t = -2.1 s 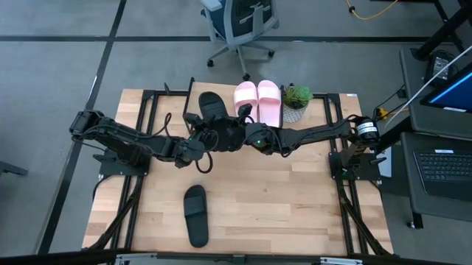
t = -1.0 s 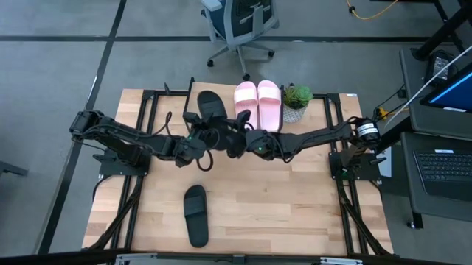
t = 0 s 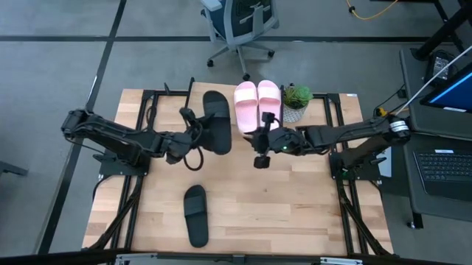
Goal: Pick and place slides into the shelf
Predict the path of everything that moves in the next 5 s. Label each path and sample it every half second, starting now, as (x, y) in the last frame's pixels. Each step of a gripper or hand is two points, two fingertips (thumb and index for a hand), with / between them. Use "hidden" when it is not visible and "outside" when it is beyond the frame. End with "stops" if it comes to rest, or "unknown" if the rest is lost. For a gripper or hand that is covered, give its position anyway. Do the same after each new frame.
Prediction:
black slide sandal: (217, 122) (221, 116) (221, 109) (221, 105) (221, 102) stops
robot's left gripper: (214, 114)/(214, 114) (218, 107)/(218, 107) (218, 98)/(218, 98) (218, 93)/(218, 93) (218, 91)/(218, 91) (219, 90)/(219, 90) (220, 92)/(220, 92) (223, 91)/(223, 91) (223, 90)/(223, 91) (223, 90)/(224, 92) (225, 91)/(226, 95)
robot's right gripper: (244, 137)/(244, 134) (262, 136)/(262, 134) (269, 137)/(269, 137) stops

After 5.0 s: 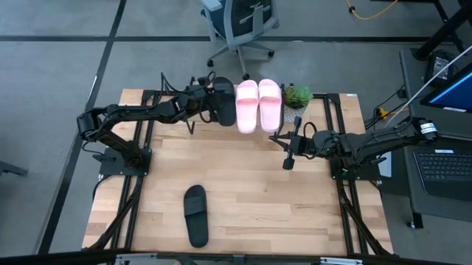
robot's left gripper: (225, 91)/(226, 95) (228, 86)/(230, 91) (223, 89)/(226, 94) (214, 113)/(216, 118) (214, 143)/(214, 149) (206, 162)/(206, 168) (201, 184)/(201, 190) (195, 209)/(195, 215) (192, 217)/(192, 223) (197, 214)/(197, 219) (198, 212)/(198, 216)
robot's right gripper: (269, 138)/(269, 137) (269, 138)/(269, 137) (269, 138)/(269, 137) (269, 139)/(269, 138) (269, 149)/(269, 148) (270, 158)/(270, 157) (269, 159)/(269, 159) (262, 171)/(262, 170) (256, 172)/(256, 171) stops

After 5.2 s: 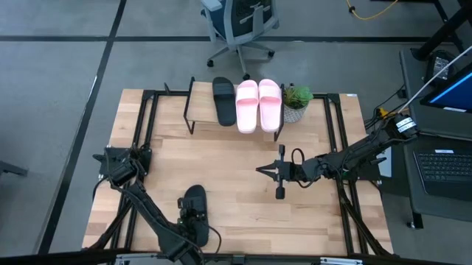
black slide sandal: (196, 216) (196, 216) (195, 216) (195, 214) (197, 205) (200, 193) (204, 182) (205, 145) (202, 110) (202, 97) (202, 95)
robot's left gripper: (195, 209)/(196, 214) (195, 209)/(195, 213) (193, 205)/(194, 209) (195, 202)/(195, 206) (193, 202)/(193, 202) (196, 196)/(196, 196) (203, 174)/(203, 174) (204, 130)/(204, 130) (195, 97)/(195, 97) (200, 81)/(200, 81) (200, 83)/(200, 83)
robot's right gripper: (256, 170)/(256, 169) (256, 170)/(256, 169) (256, 170)/(256, 169) (256, 170)/(256, 169) (256, 170)/(256, 169) (257, 178)/(256, 177) (257, 184)/(257, 183) (257, 184)/(257, 183) (263, 173)/(263, 173) stops

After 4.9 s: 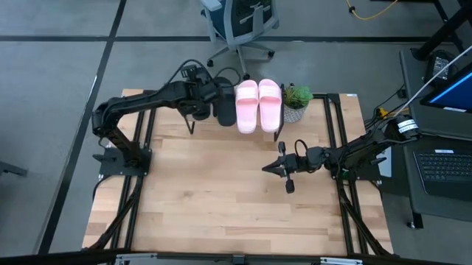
robot's left gripper: (197, 82)/(197, 82) (201, 82)/(201, 82) (201, 82)/(201, 83) (201, 84)/(201, 84) (205, 85)/(205, 85) (207, 87)/(207, 87) (209, 89)/(209, 89) (208, 93)/(208, 93) (208, 93)/(208, 94) (208, 91)/(209, 95) (210, 86)/(211, 92)

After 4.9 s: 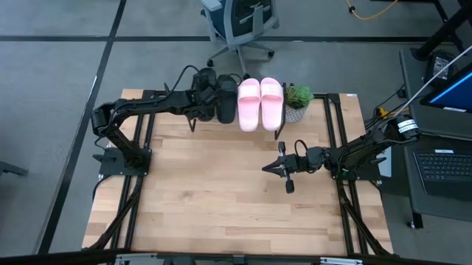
hand on the left: outside outside outside outside (157, 261)/(151, 255) (160, 254)/(154, 245) (169, 249)/(163, 240) (167, 253)/(162, 244) outside outside outside
robot's left gripper: (209, 86)/(210, 93) (212, 86)/(212, 92) (206, 78)/(209, 84) (206, 77)/(206, 77) (204, 72)/(204, 72) (204, 76)/(204, 76) (208, 80)/(208, 80) (210, 70)/(210, 70) (206, 88)/(206, 88) (200, 126)/(200, 126) (187, 137)/(187, 137)
robot's right gripper: (263, 170)/(262, 169) (263, 170)/(262, 169) (263, 170)/(262, 169) (263, 170)/(262, 169) (263, 170)/(262, 169) (263, 170)/(262, 169) (263, 170)/(262, 169) (263, 170)/(262, 169) (262, 170)/(262, 169) (257, 181)/(257, 180) (263, 179)/(262, 178)

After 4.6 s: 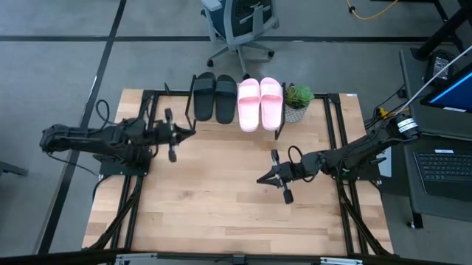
robot's left gripper: (197, 131)/(197, 131) (186, 139)/(186, 139) (181, 148)/(181, 148) (181, 155)/(181, 155) stops
robot's right gripper: (257, 182)/(257, 181) (266, 181)/(266, 180) (286, 179)/(286, 178) (294, 179)/(293, 179) (295, 180)/(295, 179) (294, 174)/(293, 173) (294, 173)/(294, 172) (295, 172)/(295, 171) (299, 153)/(298, 152) stops

